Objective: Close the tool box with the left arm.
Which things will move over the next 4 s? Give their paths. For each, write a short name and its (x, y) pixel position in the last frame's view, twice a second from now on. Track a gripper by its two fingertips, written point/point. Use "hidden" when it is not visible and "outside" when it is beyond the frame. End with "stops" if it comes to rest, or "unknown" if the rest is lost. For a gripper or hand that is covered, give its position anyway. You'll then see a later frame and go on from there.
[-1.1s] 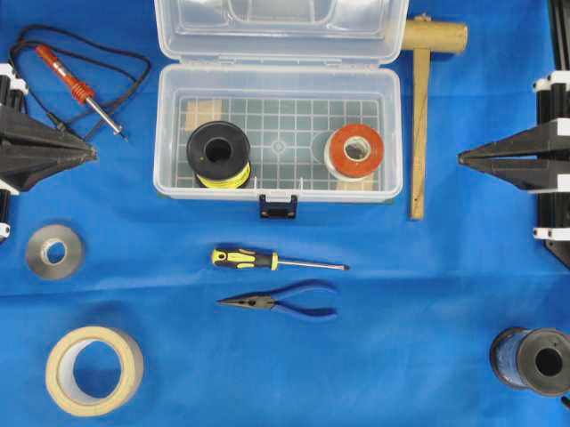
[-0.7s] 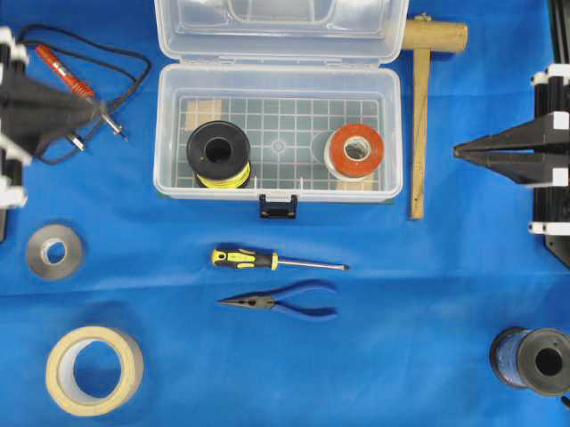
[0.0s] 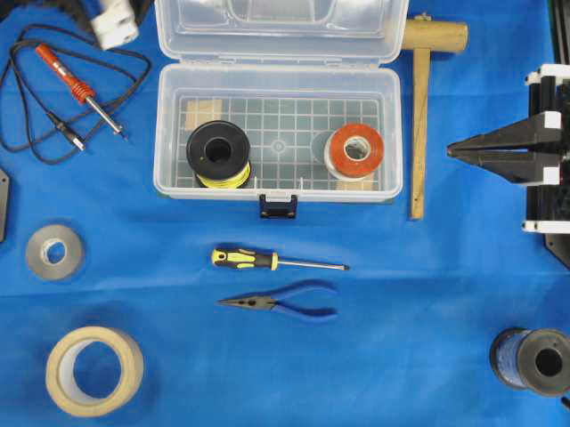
clear plastic tool box lid: (281, 18) (281, 18) (281, 18) (281, 17) (282, 38) (282, 100) (280, 114) stops
robot's left gripper: outside outside outside outside outside/(256, 61) (222, 135)/(231, 201) (209, 163)/(204, 241) (112, 118)/(99, 206) (78, 154)/(66, 227)
robot's right gripper: (467, 162)/(467, 151) (459, 159)/(459, 149) (456, 159)/(456, 149) (454, 161)/(454, 150) (454, 156)/(454, 146) (456, 155)/(456, 144) (461, 154)/(461, 143) (465, 152)/(465, 142) (466, 152)/(467, 142)

